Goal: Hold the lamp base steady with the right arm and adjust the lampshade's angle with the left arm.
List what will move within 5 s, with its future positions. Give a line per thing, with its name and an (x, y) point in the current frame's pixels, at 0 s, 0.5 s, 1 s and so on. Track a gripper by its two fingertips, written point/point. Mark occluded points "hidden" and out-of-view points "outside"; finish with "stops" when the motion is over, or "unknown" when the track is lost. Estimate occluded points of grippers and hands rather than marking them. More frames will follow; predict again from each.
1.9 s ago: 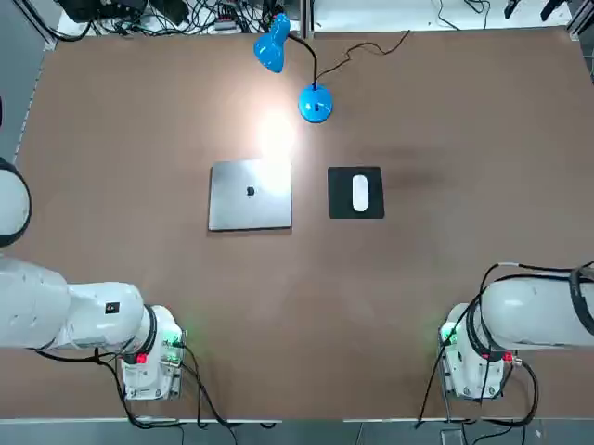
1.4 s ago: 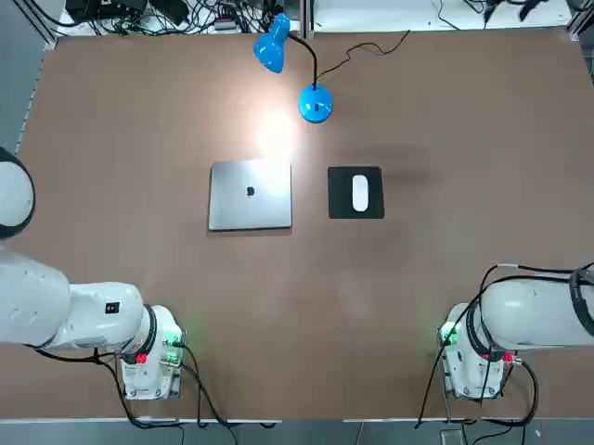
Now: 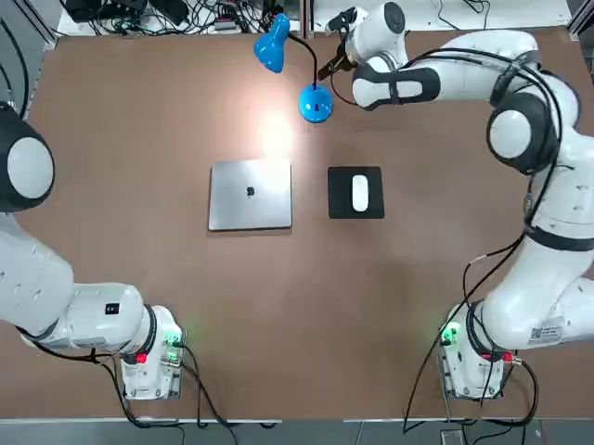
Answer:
left gripper: outside outside outside outside (252, 19)/(263, 2) (269, 33)/(277, 8) (278, 41)/(284, 12) (281, 43)/(286, 14) (284, 42)/(287, 15) (286, 41)/(289, 16) (288, 40)/(289, 16)
right gripper: (318, 78)/(332, 54) (312, 83)/(324, 63) (311, 87)/(319, 70) (311, 88)/(318, 75) (312, 89)/(316, 81) stops

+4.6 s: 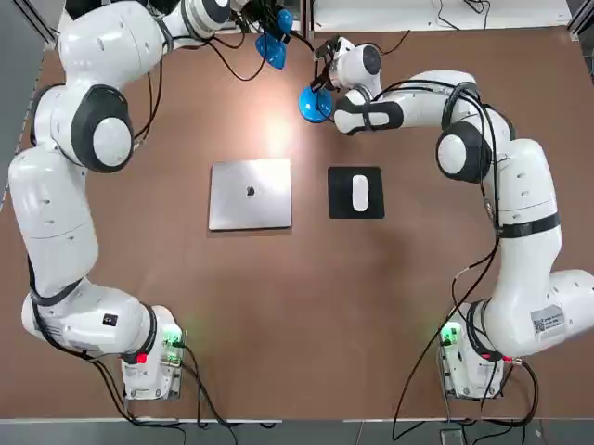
left gripper: (287, 41)/(290, 16) (288, 40)/(289, 16) (290, 39)/(288, 17) (291, 38)/(287, 18) (292, 38)/(286, 18) (291, 36)/(285, 19) (290, 40)/(282, 20) (292, 40)/(283, 20) (293, 37)/(282, 21) stops

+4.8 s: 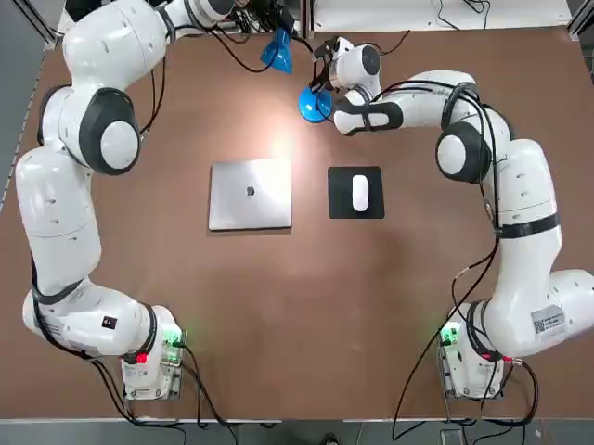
left gripper: (293, 32)/(279, 23) (294, 30)/(278, 23) (294, 27)/(277, 23) (296, 24)/(275, 20) (292, 12)/(269, 11) outside outside outside outside outside outside
right gripper: (312, 90)/(316, 82) (312, 90)/(316, 82) (312, 90)/(316, 82) (312, 90)/(316, 82) (312, 90)/(316, 82) (312, 90)/(316, 82) (311, 89)/(317, 80) (312, 89)/(319, 76) (313, 91)/(323, 73) (315, 92)/(327, 71) (345, 86)/(358, 61)

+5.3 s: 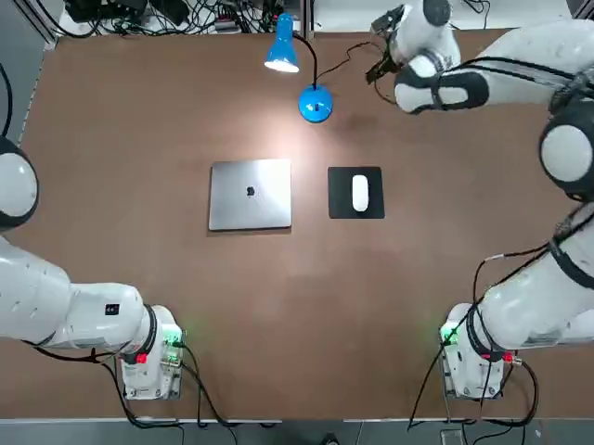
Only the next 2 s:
right gripper: (368, 81)/(381, 55) (418, 61)/(440, 47) (469, 41)/(500, 39) (497, 29)/(534, 34) (493, 29)/(529, 34)

